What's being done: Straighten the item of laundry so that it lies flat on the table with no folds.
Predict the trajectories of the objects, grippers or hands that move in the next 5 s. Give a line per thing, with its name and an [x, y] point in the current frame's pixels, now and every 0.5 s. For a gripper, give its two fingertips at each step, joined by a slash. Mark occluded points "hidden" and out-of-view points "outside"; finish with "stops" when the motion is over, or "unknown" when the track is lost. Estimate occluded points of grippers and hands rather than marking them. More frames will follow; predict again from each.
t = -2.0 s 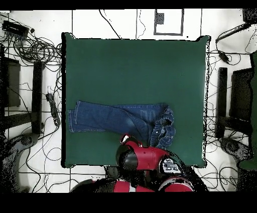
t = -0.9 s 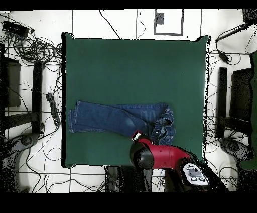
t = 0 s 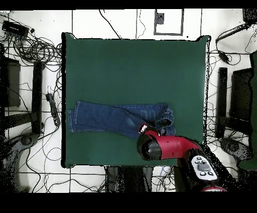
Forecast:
blue denim jeans: [126, 121] [128, 122] [129, 123] [131, 124] stops
gripper: [151, 126]/[151, 126] [158, 125]/[158, 125] [166, 134]/[166, 134] [177, 142]/[177, 142] [181, 137]/[181, 137] [183, 128]/[183, 128] [188, 125]/[188, 125] [181, 117]/[181, 117] [163, 116]/[163, 116] [158, 118]/[158, 118] [159, 125]/[159, 125]

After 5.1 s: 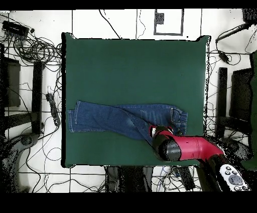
gripper: [159, 125]/[159, 125] [160, 129]/[160, 129] [170, 132]/[170, 132] [181, 132]/[181, 132] [186, 133]/[186, 133] [183, 131]/[183, 131] [170, 125]/[170, 125] [163, 123]/[163, 123] [163, 125]/[163, 125] [160, 124]/[160, 124] [156, 129]/[156, 129]

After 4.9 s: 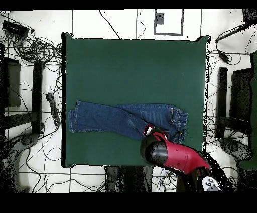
gripper: [157, 128]/[157, 128] [151, 130]/[151, 130] [143, 134]/[143, 134] [141, 135]/[141, 135] [146, 134]/[146, 134] [145, 139]/[145, 139] [145, 144]/[145, 144] [143, 143]/[143, 143] [138, 140]/[139, 143] [139, 136]/[141, 144] [149, 133]/[150, 141]

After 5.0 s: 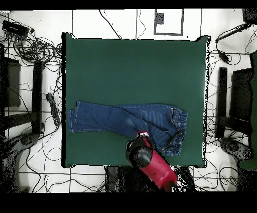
gripper: [148, 134]/[149, 141] [155, 125]/[155, 132] [147, 122]/[148, 129] [139, 128]/[140, 136] [143, 138]/[144, 145] [143, 138]/[144, 145] [140, 135]/[141, 142] [141, 133]/[142, 140] [145, 136]/[146, 144] [147, 138]/[148, 145] [147, 138]/[148, 145]

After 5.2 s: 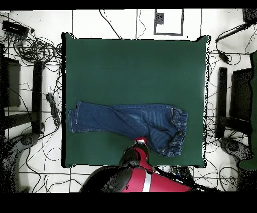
blue denim jeans: [133, 124] [133, 124] [133, 124] [132, 124] [130, 124] [128, 125] [125, 127] [124, 129] stops
gripper: [147, 138]/[148, 144] [147, 140]/[147, 140] [147, 140]/[147, 140] [144, 140]/[144, 140] [141, 142]/[141, 142] [138, 144]/[138, 144] [132, 148]/[132, 148] [128, 154]/[128, 154] [128, 154]/[128, 154] [130, 151]/[130, 151] [128, 153]/[128, 153]

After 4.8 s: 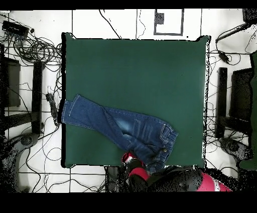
gripper: [130, 151]/[130, 151] [127, 153]/[127, 153] [124, 153]/[124, 153] [127, 153]/[127, 153] [125, 151]/[130, 155] [127, 153]/[132, 157] [132, 161]/[136, 169] [128, 162]/[132, 170] [137, 145]/[142, 152] [144, 139]/[149, 146] [147, 137]/[150, 143]

